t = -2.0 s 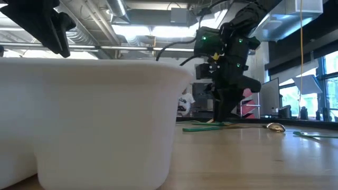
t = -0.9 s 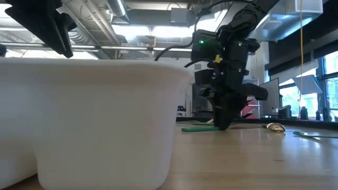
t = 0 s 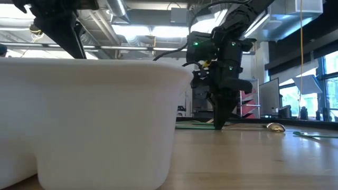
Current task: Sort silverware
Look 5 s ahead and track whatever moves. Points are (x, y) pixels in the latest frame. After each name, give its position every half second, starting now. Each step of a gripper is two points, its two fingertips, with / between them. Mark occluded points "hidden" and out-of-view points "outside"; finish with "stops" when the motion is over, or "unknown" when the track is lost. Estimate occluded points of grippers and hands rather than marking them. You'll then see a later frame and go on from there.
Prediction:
left gripper: (85, 63)/(80, 61) (88, 61)/(86, 60) (83, 55)/(81, 54) (81, 56)/(79, 55) (81, 56)/(79, 55) (82, 56)/(79, 55) (83, 56)/(81, 55) (89, 58)/(87, 56) stops
right gripper: (218, 130)/(216, 128) (220, 125)/(218, 123) (218, 128)/(216, 126) (217, 130)/(216, 127) (214, 130)/(216, 128) (213, 129)/(217, 127) (213, 129)/(217, 127) (211, 129)/(216, 127) stops

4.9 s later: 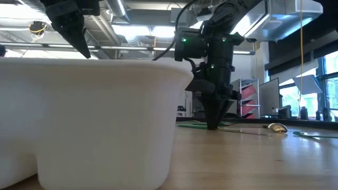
gold knife with green handle: (222, 130) (219, 129) (224, 124) (227, 124) (224, 124) (221, 125) (219, 128) stops
left gripper: (89, 58)/(87, 56) (89, 58)/(87, 56) (89, 58)/(87, 56) (89, 58)/(87, 56) (102, 50)/(98, 49) (109, 54)/(105, 53) (115, 61)/(110, 60) (117, 64)/(111, 62) (116, 58)/(112, 56) (108, 62)/(104, 60) (105, 61)/(101, 59)
right gripper: (211, 130)/(215, 128) (205, 128)/(208, 126) (212, 124)/(215, 123) (214, 123)/(217, 122) (211, 122)/(213, 121) (208, 124)/(210, 123) (205, 126)/(208, 125) (202, 126)/(207, 125) (201, 123)/(207, 122) (198, 117)/(203, 115) (206, 126)/(211, 125)

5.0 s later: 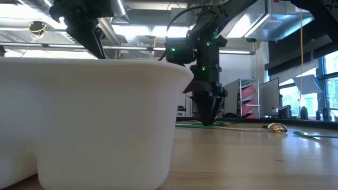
gold knife with green handle: (219, 129) (219, 129) (219, 129) (219, 129) (219, 129) (221, 128) (226, 127) (231, 126) (233, 125) (235, 123) (237, 121)
left gripper: (105, 61)/(101, 59) (105, 61)/(101, 59) (105, 61)/(101, 59) (105, 61)/(101, 59) (105, 61)/(101, 59) (105, 61)/(101, 59) (105, 61)/(101, 59) (105, 61)/(101, 59) (106, 60)/(103, 58) (111, 55)/(107, 54) (116, 49)/(112, 47)
right gripper: (206, 126)/(211, 125) (204, 123)/(209, 122) (209, 125)/(214, 124) (212, 128)/(217, 126) (212, 128)/(216, 127) (209, 127)/(212, 126) (213, 126)/(216, 125) (216, 125)/(219, 124) (218, 123)/(220, 122) (218, 122)/(221, 121) (220, 120)/(222, 119)

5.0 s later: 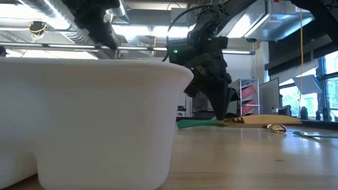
gold knife with green handle: (237, 121) (239, 119) (240, 119) (238, 129) (238, 132) (238, 132) (238, 132) (238, 132) (238, 132) (238, 133) (239, 127)
left gripper: (116, 49)/(112, 47) (160, 42)/(154, 41) (165, 84)/(160, 82) (181, 96)/(175, 94) (185, 94)/(180, 92) (209, 103)/(208, 100) (222, 113)/(224, 110) (223, 125)/(226, 121) (224, 133)/(227, 129) (224, 133)/(227, 131) (228, 127)/(231, 125)
right gripper: (220, 120)/(222, 119) (221, 119)/(223, 118) (221, 119)/(223, 118) (221, 118)/(224, 117) (234, 114)/(237, 111) (245, 61)/(249, 58) (253, 28)/(257, 25) (259, 16)/(262, 14) stops

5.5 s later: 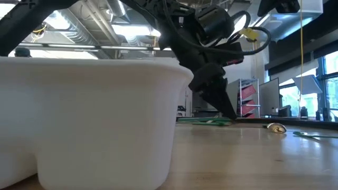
gold knife with green handle: (240, 120) (238, 81) (209, 50) (112, 55) hidden hidden hidden hidden hidden hidden hidden
left gripper: (233, 119)/(236, 117) (231, 83)/(233, 81) (187, 54)/(191, 52) (85, 52)/(94, 54) (1, 41)/(6, 43) (7, 54)/(16, 56) (14, 68)/(26, 69) (19, 65)/(34, 66) (22, 7)/(33, 12) outside outside
right gripper: (259, 16)/(262, 14) (259, 16)/(262, 14) (259, 16)/(262, 14) (259, 16)/(262, 14) (259, 17)/(262, 15) (257, 24)/(261, 22) (256, 30)/(260, 29) (257, 40)/(263, 39) (273, 67)/(285, 68) (307, 107)/(322, 107) (325, 132)/(337, 131)

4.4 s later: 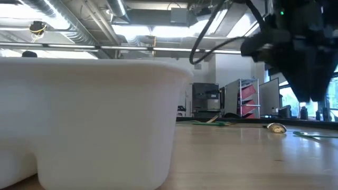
gold utensil with green handle: (334, 137) (334, 137) (332, 137) (326, 136) (241, 98) (150, 58) hidden hidden hidden hidden hidden
right gripper: (303, 102)/(318, 101) (324, 130)/(337, 129) (329, 139)/(337, 137) (334, 142)/(337, 139) (248, 103)/(252, 101) (156, 62)/(160, 60) (112, 65)/(117, 64) (102, 89)/(109, 88) (91, 81)/(103, 81) outside outside

